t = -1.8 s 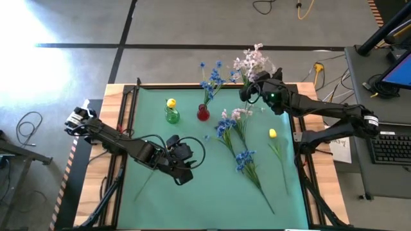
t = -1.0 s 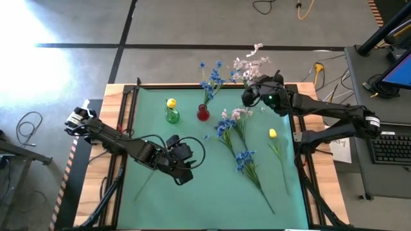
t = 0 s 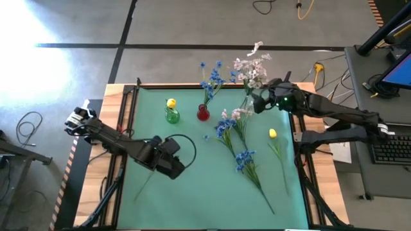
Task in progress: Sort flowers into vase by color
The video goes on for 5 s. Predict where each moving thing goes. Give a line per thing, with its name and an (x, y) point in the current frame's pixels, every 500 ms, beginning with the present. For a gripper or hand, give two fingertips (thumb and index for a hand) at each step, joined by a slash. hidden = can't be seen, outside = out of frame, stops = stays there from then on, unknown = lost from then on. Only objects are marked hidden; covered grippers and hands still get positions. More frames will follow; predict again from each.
yellow tulip: (157, 167) (157, 167) (157, 167) (157, 167) (157, 168) (161, 168) (173, 157) (176, 137) (165, 110) (148, 92) (146, 83)
robot's left gripper: (173, 152)/(177, 157) (162, 156)/(169, 163) (157, 160)/(163, 165) (158, 162)/(162, 165) (159, 163)/(159, 163) (166, 166)/(166, 166) (178, 154)/(178, 154) (178, 133)/(178, 133) (167, 112)/(167, 112) (141, 89)/(141, 89) (148, 83)/(148, 83)
robot's right gripper: (252, 92)/(264, 85) (257, 98)/(268, 91) (256, 102)/(267, 94) (255, 105)/(265, 96) (254, 107)/(264, 98) (253, 112)/(262, 102) stops

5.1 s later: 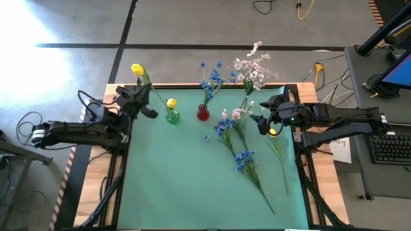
yellow tulip: (148, 83) (158, 89) (160, 89) (163, 89) (171, 93) (176, 95) stops
robot's left gripper: (150, 84)/(150, 84) (158, 88)/(158, 88) (162, 88)/(162, 88) (162, 88)/(164, 89) (160, 87)/(167, 93) (163, 96)/(169, 103) (155, 107)/(161, 114) (166, 134)/(170, 143) (175, 150)/(178, 159) (178, 153)/(182, 162) (178, 153)/(182, 162)
robot's right gripper: (251, 114)/(260, 104) (251, 114)/(260, 104) (251, 114)/(260, 104) (251, 115)/(260, 104) (251, 115)/(259, 105) (250, 123)/(257, 113) (245, 142)/(252, 132) (249, 158)/(257, 147) (256, 170)/(264, 160) (258, 178)/(268, 169) (258, 180)/(268, 171)

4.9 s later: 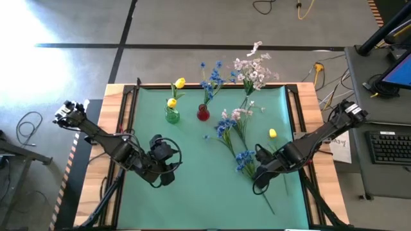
robot's right gripper: (258, 180)/(268, 171) (256, 179)/(266, 169) (254, 177)/(264, 167) (250, 180)/(259, 170) (250, 181)/(259, 170) (250, 181)/(258, 170) (249, 181)/(257, 169) (249, 181)/(257, 169) (251, 182)/(260, 171) stops

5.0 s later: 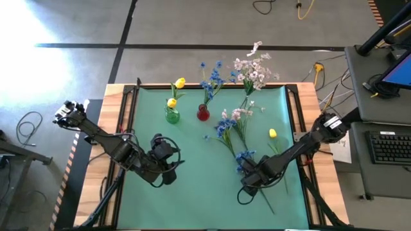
blue flower sprig: (252, 175) (254, 176) (258, 172) (249, 155) (237, 124) (221, 99) (211, 91) (209, 91) (209, 94) (212, 102) (212, 102)
hand on the right: outside outside outside (28, 214)/(39, 216) (27, 163)/(36, 164) (47, 91)/(54, 92) (69, 59)/(79, 60) (67, 41)/(79, 42) outside outside outside
robot's left gripper: (181, 151)/(184, 161) (181, 150)/(185, 160) (182, 150)/(186, 159) (190, 156)/(194, 166) (194, 161)/(198, 170) (192, 159)/(195, 169) (186, 156)/(190, 165) (186, 154)/(190, 164) stops
robot's right gripper: (250, 184)/(257, 173) (253, 179)/(254, 176) (257, 173)/(258, 172) (238, 156)/(238, 156) (225, 120)/(225, 119) (210, 94)/(210, 93) (207, 90)/(207, 90) (206, 91)/(206, 90) (204, 96)/(207, 92) (206, 105)/(212, 96) (211, 110)/(219, 98)

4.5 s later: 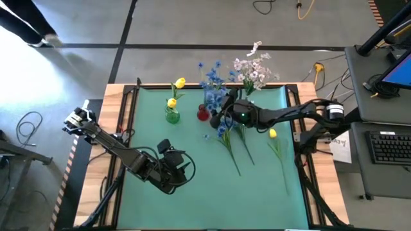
yellow tulip: (279, 157) (279, 157) (279, 157) (279, 157) (279, 157) (279, 157) (278, 157) (274, 159) (255, 163) (244, 163) (232, 164)
robot's left gripper: (186, 152)/(190, 162) (186, 152)/(190, 161) (187, 153)/(192, 162) (188, 154)/(192, 163) (188, 154)/(193, 163) (188, 154)/(193, 163) (188, 154)/(193, 163) (188, 154)/(193, 163) (193, 162)/(196, 172) (205, 166)/(207, 177) (216, 163)/(219, 174)
robot's right gripper: (206, 105)/(212, 96) (211, 110)/(219, 98) (219, 121)/(226, 108) (230, 146)/(235, 134) (254, 153)/(264, 144) (267, 150)/(278, 144) (270, 152)/(278, 148) (270, 152)/(270, 152) (247, 158)/(247, 158) (230, 161)/(230, 161) (220, 165)/(220, 164)

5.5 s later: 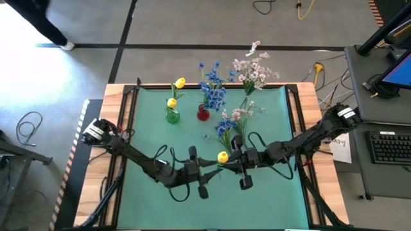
yellow tulip: (221, 164) (208, 156) (196, 148) (165, 120) (141, 91) (143, 82) (151, 83) (159, 86) (162, 89) (171, 95) (173, 97)
hand on the right: outside outside (109, 16)/(106, 20) (154, 10)/(151, 14) (199, 3)/(195, 6) (239, 3)/(235, 6) outside outside outside outside outside
robot's left gripper: (220, 162)/(222, 168) (221, 165)/(221, 165) (208, 157)/(208, 157) (168, 119)/(168, 119) (142, 94)/(142, 94) (147, 83)/(147, 83) (154, 85)/(154, 85) (160, 90)/(160, 90) (163, 91)/(165, 92) (160, 91)/(168, 98) (155, 104)/(162, 111)
robot's right gripper: (220, 165)/(219, 164) (222, 167)/(220, 160) (229, 167)/(227, 156) (226, 170)/(224, 159) (225, 169)/(223, 159) stops

